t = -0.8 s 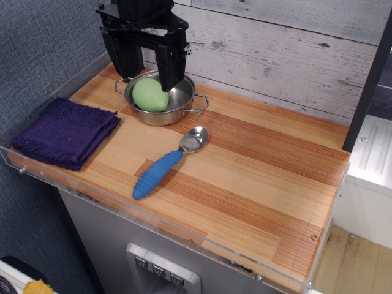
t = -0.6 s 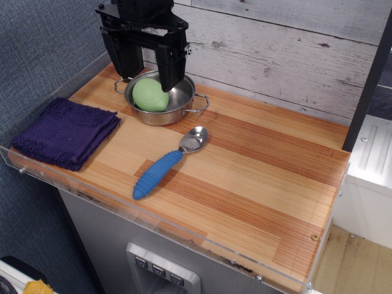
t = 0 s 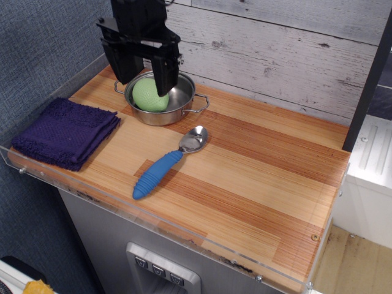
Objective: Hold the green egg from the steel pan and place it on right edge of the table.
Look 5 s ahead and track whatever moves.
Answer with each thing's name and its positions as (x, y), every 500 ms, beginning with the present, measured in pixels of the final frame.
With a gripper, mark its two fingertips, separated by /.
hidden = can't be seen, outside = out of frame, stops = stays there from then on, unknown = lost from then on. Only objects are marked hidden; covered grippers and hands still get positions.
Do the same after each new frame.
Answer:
green toy lime: (150, 96) (151, 95) (156, 94) (182, 88) (207, 83) (246, 91) (274, 121) (280, 132) (279, 132) (274, 130) (273, 130)
black robot gripper: (125, 84)/(163, 96) (137, 90)/(173, 100) (138, 96)/(175, 105) (163, 92)/(203, 103) (187, 88)/(230, 101) (225, 97)/(271, 111) (253, 127)/(296, 138) (258, 136)/(299, 149) (249, 111)/(293, 123) (224, 75)/(270, 83) (198, 68)/(242, 80)

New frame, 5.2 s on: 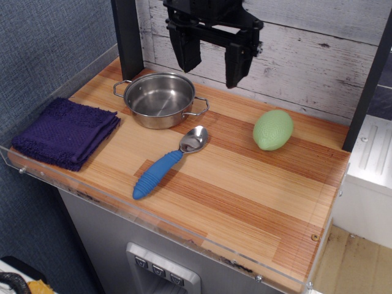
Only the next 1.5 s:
black robot gripper: (187, 72)/(231, 88) (182, 78)/(227, 97) stops

